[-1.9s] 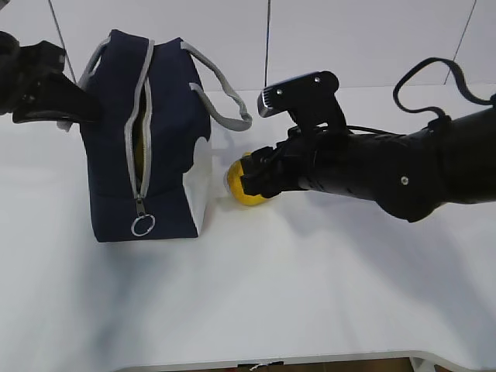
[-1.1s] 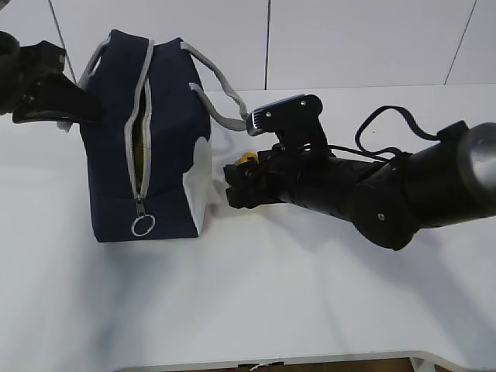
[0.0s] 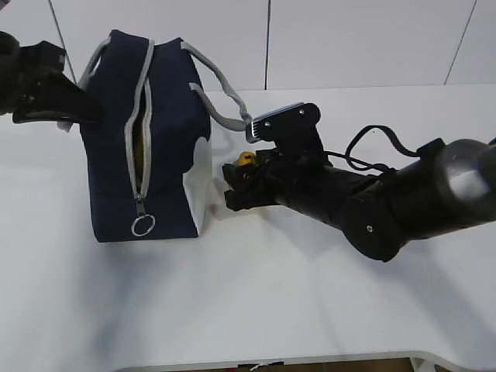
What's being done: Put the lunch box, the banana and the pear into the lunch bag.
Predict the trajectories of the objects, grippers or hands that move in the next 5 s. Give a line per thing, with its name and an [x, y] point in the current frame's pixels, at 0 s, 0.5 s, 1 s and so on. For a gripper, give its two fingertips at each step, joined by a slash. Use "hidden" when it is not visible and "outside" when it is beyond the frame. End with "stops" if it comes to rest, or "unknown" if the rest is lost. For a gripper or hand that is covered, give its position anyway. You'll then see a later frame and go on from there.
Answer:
robot's right gripper: [228, 175]/[259, 161] [232, 168]/[258, 156] [232, 169]/[257, 156] [233, 169]/[258, 156] [238, 162]/[263, 149] [237, 162]/[262, 148] [237, 164]/[262, 150] [238, 169]/[262, 154] [242, 166]/[259, 156] stops

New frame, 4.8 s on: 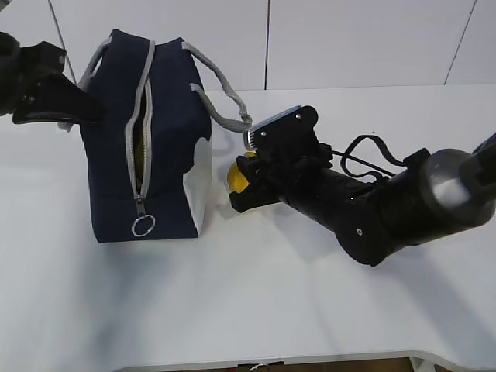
yellow pear: [250, 178] [254, 181] [261, 142] [267, 102] [266, 67] [260, 35] [250, 8] [198, 25] [174, 53] [181, 95] [187, 134]
navy zippered lunch bag: [147, 138] [147, 138] [147, 138] [147, 138] [148, 136] [150, 132] [152, 129] [159, 122] [164, 118] [166, 117] [168, 117]
robot's left gripper: [98, 114]/[98, 114] [98, 114]/[98, 114] [98, 114]/[98, 114] [98, 115]/[99, 115] [98, 115]/[99, 115] [98, 115]/[99, 115] [104, 97]/[104, 97] [110, 80]/[110, 80] [113, 73]/[113, 73] stops
robot's right gripper: [242, 166]/[258, 157] [245, 170]/[260, 159] [249, 139]/[265, 129] [260, 86]/[279, 75] [271, 56]/[291, 43] [277, 16]/[300, 4] outside outside [163, 30]/[182, 22] [149, 62]/[165, 50] [148, 69]/[180, 46]

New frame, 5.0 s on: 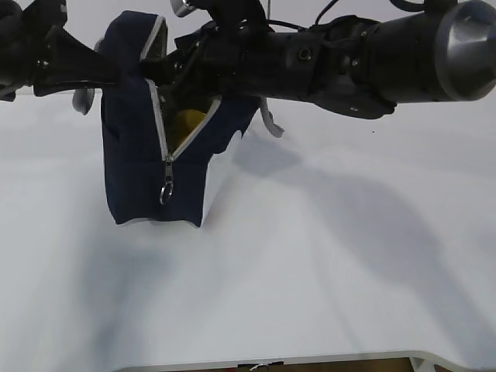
yellow pear: [188, 133] [182, 142] [184, 146] [184, 146] [184, 146] [184, 146] [184, 146] hidden hidden hidden hidden
navy zippered lunch bag: [168, 117] [164, 120] [164, 122] [164, 122] [164, 122] [164, 122] [164, 122] [161, 129] [183, 122] [231, 131] [276, 147]
robot's left gripper: [115, 74]/[115, 74] [112, 82]/[113, 82] [112, 84]/[112, 84] [112, 85]/[112, 85] [112, 85]/[112, 85] [112, 85]/[112, 85] [112, 85]/[112, 85] [117, 98]/[118, 97] [131, 94]/[131, 94] [193, 104]/[193, 104] [240, 123]/[241, 123]
robot's right gripper: [148, 68]/[180, 46] [185, 20]/[224, 2] [245, 21]/[289, 26] [246, 33]/[288, 48] [238, 26]/[274, 42] [215, 51]/[248, 63] [209, 65]/[234, 75] [213, 64]/[216, 65] [223, 50]/[224, 50] [275, 49]/[276, 48] [311, 66]/[313, 66]

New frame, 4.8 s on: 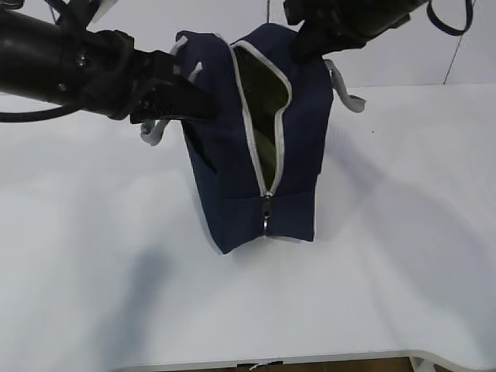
navy zippered lunch bag: [257, 136] [286, 156] [288, 165] stops
robot's left gripper: [212, 108]/[212, 108] [249, 131]/[249, 131] [250, 148]/[250, 148] [250, 151]/[250, 151] [255, 152]/[255, 152] [260, 141]/[260, 141] stops
robot's right gripper: [295, 52]/[296, 52] [325, 97]/[326, 96] [332, 94]/[333, 94] [324, 93]/[335, 91] [312, 52]/[339, 52] [349, 93]/[365, 72] [391, 164]/[395, 133] [419, 192]/[427, 156] [396, 303]/[407, 265] [370, 314]/[381, 274] [364, 262]/[382, 230]

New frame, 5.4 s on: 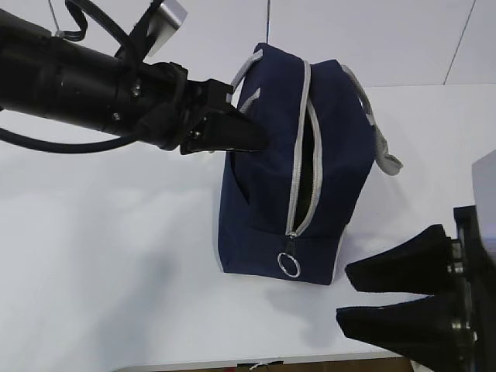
robot's right gripper: [346, 325]/[353, 279] [340, 329]/[347, 287] [321, 318]/[330, 284] [309, 318]/[317, 284] [299, 310]/[309, 277] [290, 297]/[303, 268] [280, 288]/[293, 261] [278, 283]/[292, 256] [270, 275]/[286, 253] [277, 262]/[278, 261] [278, 258]/[279, 257]

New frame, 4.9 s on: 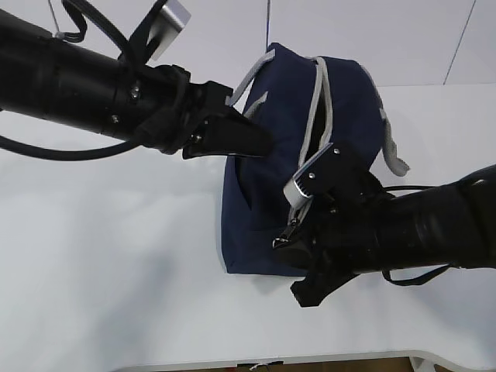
robot's right gripper: [278, 260]/[279, 259] [286, 270]/[286, 269] [295, 276]/[296, 275] [300, 278]/[301, 277] [306, 283]/[307, 282] [306, 266]/[307, 265] [316, 252]/[317, 251] [316, 229]/[317, 228] [317, 212]/[319, 211] [328, 170]/[329, 170] [331, 138]/[332, 137]

